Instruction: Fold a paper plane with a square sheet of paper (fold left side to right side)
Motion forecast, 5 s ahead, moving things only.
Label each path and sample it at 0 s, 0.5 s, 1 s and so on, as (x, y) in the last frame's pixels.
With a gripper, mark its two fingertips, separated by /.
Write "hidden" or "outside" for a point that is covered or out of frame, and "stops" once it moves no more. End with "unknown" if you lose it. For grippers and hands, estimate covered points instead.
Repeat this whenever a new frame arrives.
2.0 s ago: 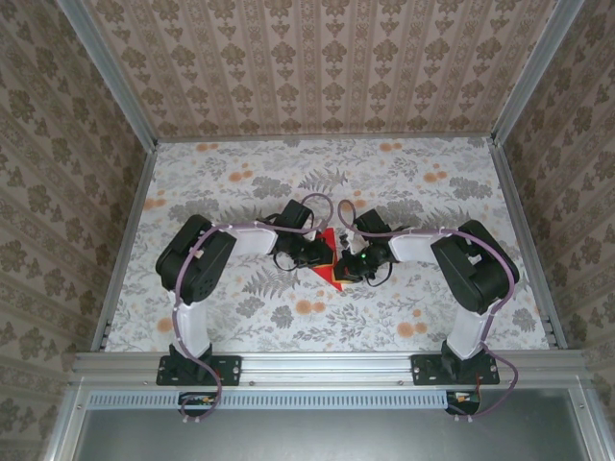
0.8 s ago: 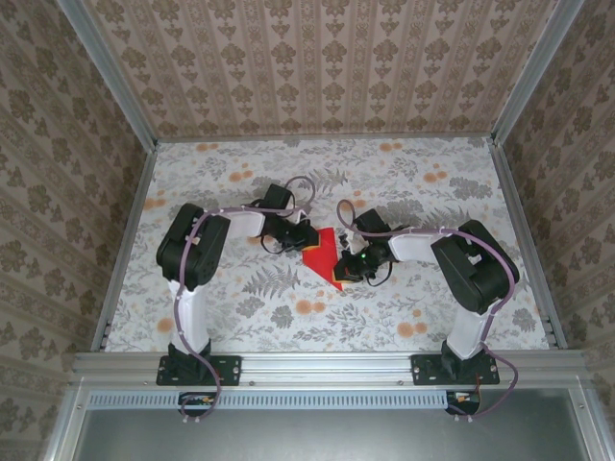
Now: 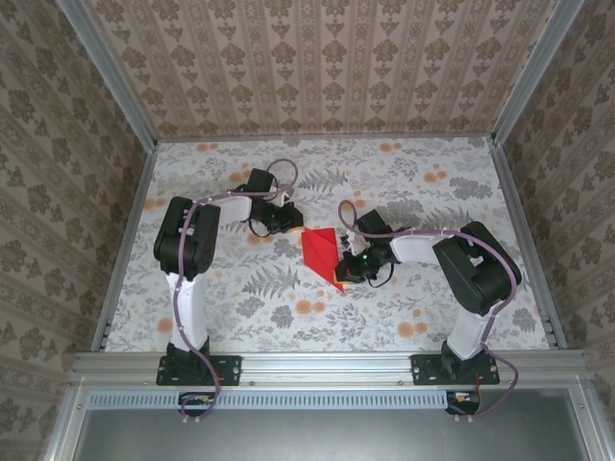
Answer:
red folded paper: (322, 253) (326, 255) (327, 254) (328, 254) (329, 254) (330, 254) (330, 236) (330, 215) (331, 202) (333, 204) (339, 213)
robot's left gripper: (301, 227)/(303, 226) (281, 220)/(290, 216) (294, 242)/(304, 237) (303, 250)/(315, 244) (311, 247)/(323, 242) (321, 242)/(325, 240) (324, 220)/(325, 219) (322, 184)/(322, 184) (324, 182)/(324, 182) (323, 186)/(324, 185) (283, 189)/(294, 183)
robot's right gripper: (337, 282)/(337, 282) (336, 279)/(340, 280) (341, 252)/(352, 254) (336, 251)/(337, 251) (341, 249)/(341, 249) (343, 251)/(348, 251) (354, 233)/(373, 241) (340, 229)/(349, 238) (334, 216)/(337, 224) (338, 209)/(339, 212) (347, 214)/(349, 214)

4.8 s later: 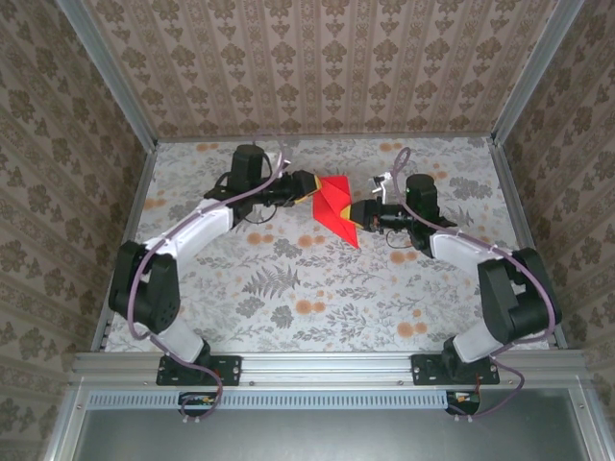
red folded paper: (335, 206) (345, 222) hidden (342, 253) (342, 253) (343, 254) (342, 256) (339, 264) stops
robot's left gripper: (312, 191)/(320, 185) (256, 200)/(271, 194) (219, 209)/(238, 200) (230, 218)/(247, 209) (270, 234)/(284, 224) (313, 240)/(327, 231) (325, 234)/(326, 234) (325, 241)/(325, 241) (326, 242)/(326, 242) (325, 246)/(325, 246) (324, 247)/(325, 246)
robot's right gripper: (341, 214)/(342, 215) (346, 232)/(349, 231) (349, 244)/(351, 240) (340, 270)/(349, 255) (339, 268)/(369, 249) (361, 232)/(390, 236) (359, 236)/(374, 240) (347, 238)/(358, 240) (344, 242)/(350, 244) (347, 244)/(350, 245) (348, 246)/(350, 246)

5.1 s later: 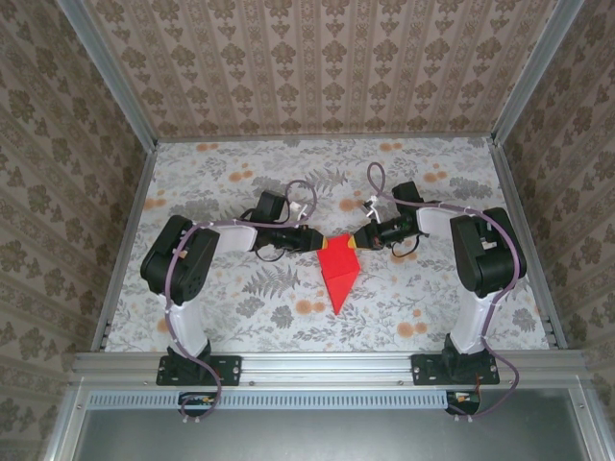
red folded paper: (338, 268) (336, 268) (333, 267) (329, 266) (327, 264) (327, 264) (326, 256) (333, 247) stops
robot's left gripper: (322, 247)/(326, 246) (306, 231)/(321, 235) (326, 272)/(345, 287) (318, 278)/(338, 294) (321, 284)/(329, 291) (325, 287)/(327, 289) (322, 278)/(323, 279) (333, 271)/(333, 271) (338, 270)/(338, 270) stops
robot's right gripper: (349, 245)/(349, 245) (352, 247)/(352, 247) (339, 242)/(340, 242) (340, 242)/(341, 242) (340, 242)/(341, 242) (342, 242)/(343, 242) (370, 218)/(380, 224) (367, 244)/(379, 249) (352, 245)/(364, 250) (342, 245)/(353, 250) (339, 240)/(347, 245)

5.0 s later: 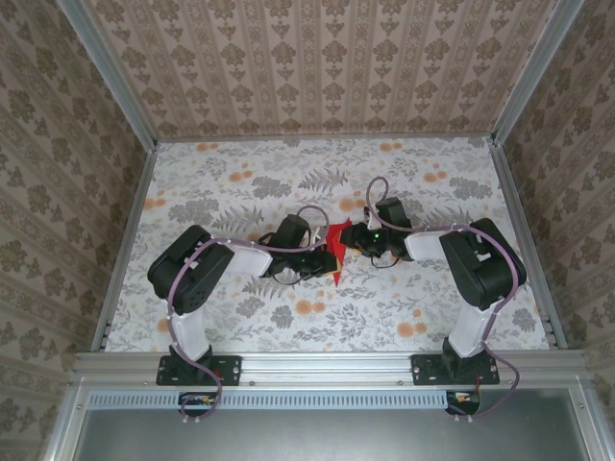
robot's left gripper: (338, 269)/(338, 269) (336, 270)/(340, 268) (328, 261)/(336, 256) (329, 256)/(337, 250) (334, 251)/(335, 251) (331, 252)/(331, 252) stops
robot's right gripper: (339, 240)/(347, 245) (339, 241)/(347, 246) (339, 241)/(347, 246) (339, 241)/(347, 246) (338, 241)/(347, 246) (340, 232)/(353, 240) (336, 225)/(349, 234) (334, 229)/(347, 238) (332, 230)/(347, 239) (332, 231)/(346, 239) (340, 227)/(345, 230)

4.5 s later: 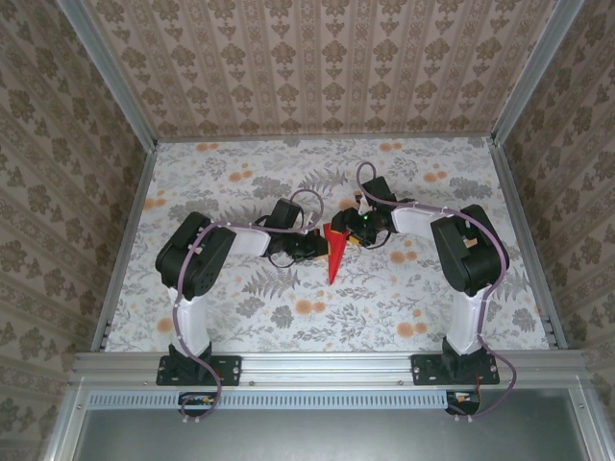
robot's left gripper: (329, 253)/(329, 253) (329, 253)/(329, 253) (329, 253)/(329, 253) (330, 253)/(330, 253) (332, 253)/(333, 252) (328, 243)/(334, 242) (338, 261)/(344, 260) (339, 268)/(345, 266) (341, 270)/(347, 269) stops
robot's right gripper: (332, 230)/(346, 239) (340, 227)/(345, 230) (338, 237)/(340, 238) (341, 241)/(343, 242) (344, 243)/(345, 244) stops

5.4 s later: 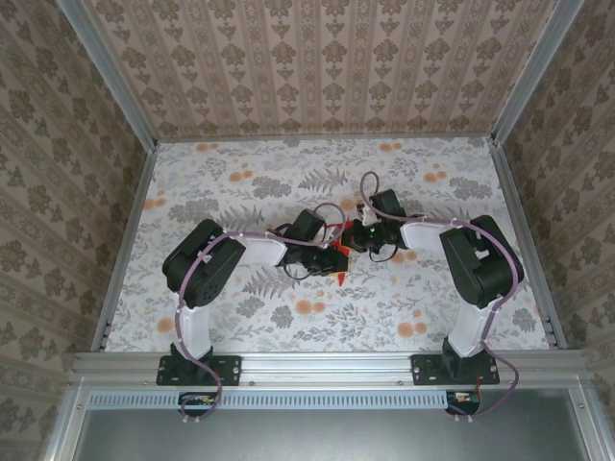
robot's right gripper: (341, 243)/(341, 243) (345, 242)/(345, 242) (346, 241)/(346, 241) (349, 231)/(350, 231) (353, 221)/(353, 221) (354, 212)/(354, 212) (362, 211)/(362, 212) (342, 233)/(342, 234) (344, 241)/(345, 241) stops

